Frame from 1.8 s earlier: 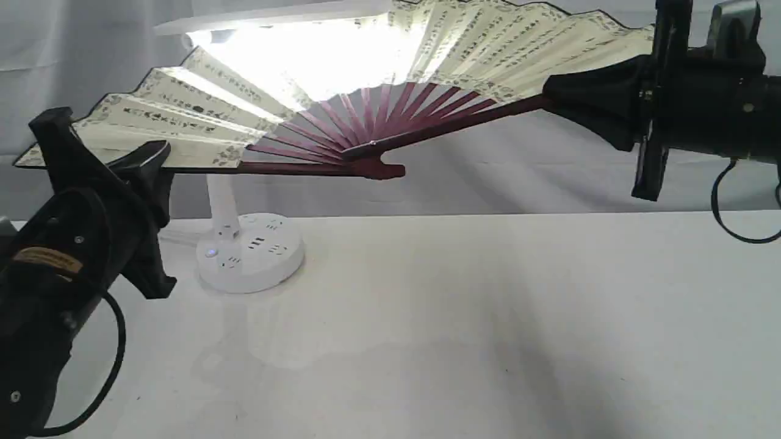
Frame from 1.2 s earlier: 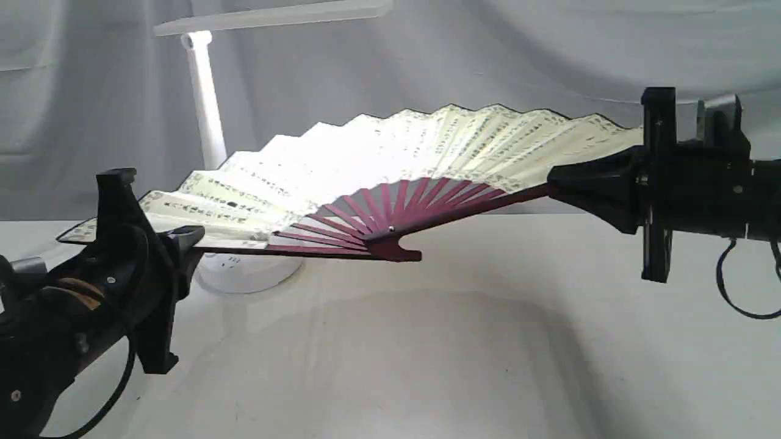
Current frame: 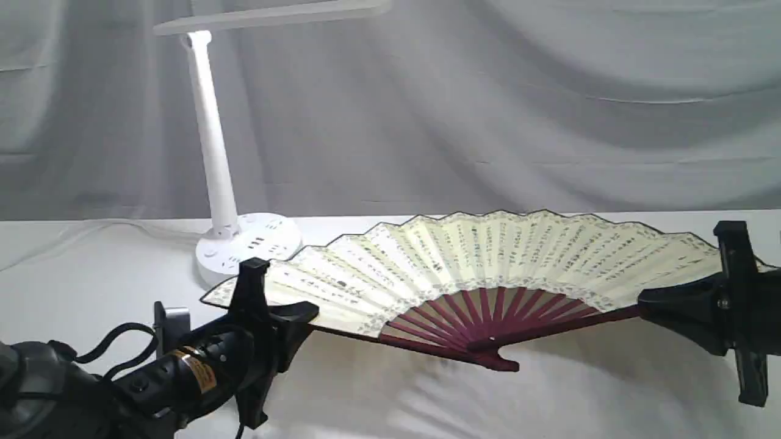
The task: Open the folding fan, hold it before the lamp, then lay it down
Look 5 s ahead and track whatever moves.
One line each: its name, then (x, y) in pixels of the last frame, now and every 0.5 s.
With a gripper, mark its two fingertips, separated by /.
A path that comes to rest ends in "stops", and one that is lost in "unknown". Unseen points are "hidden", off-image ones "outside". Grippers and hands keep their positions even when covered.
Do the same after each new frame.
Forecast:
cream folding fan with maroon ribs: (491, 282) (498, 283) (504, 286) (508, 292) (515, 297) (522, 302) stops
robot's left gripper: (314, 312)/(314, 310) (332, 303)/(332, 302) (341, 293)/(341, 273) (344, 308)/(343, 258) (315, 326)/(335, 275) (303, 298)/(338, 256) (260, 271)/(305, 238) (220, 279)/(269, 252) (238, 238)/(239, 238) (59, 231)/(60, 231) (32, 400)/(32, 400)
robot's right gripper: (643, 305)/(644, 311) (643, 321)/(644, 328) (650, 327)/(652, 336) (652, 329)/(654, 338) (655, 318)/(657, 324) (655, 331)/(669, 359) (673, 324)/(704, 367) (725, 346)/(776, 383) (692, 356)/(737, 371) (677, 367)/(720, 370) (708, 381)/(750, 387)

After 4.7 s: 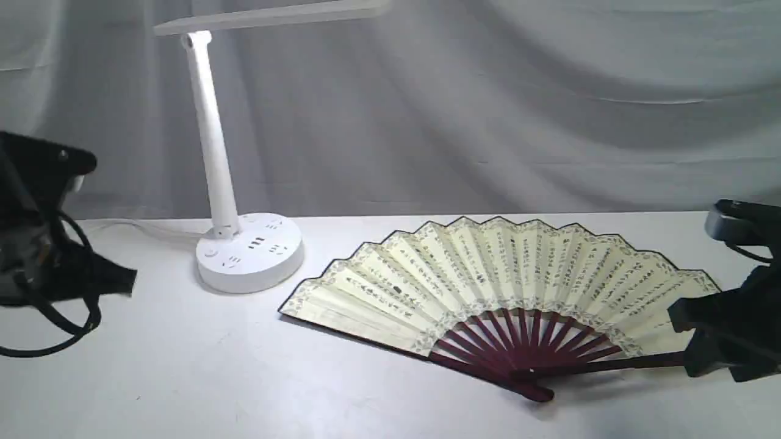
robot's left gripper: (41, 305)/(41, 305) (51, 400)/(51, 400) (57, 388)/(57, 388) (56, 384)/(57, 384) (13, 298)/(13, 298) outside outside outside outside outside outside
robot's right gripper: (690, 369)/(736, 375) (715, 378)/(752, 383) (703, 374)/(720, 374) (746, 380)/(746, 380) outside outside outside outside outside outside outside

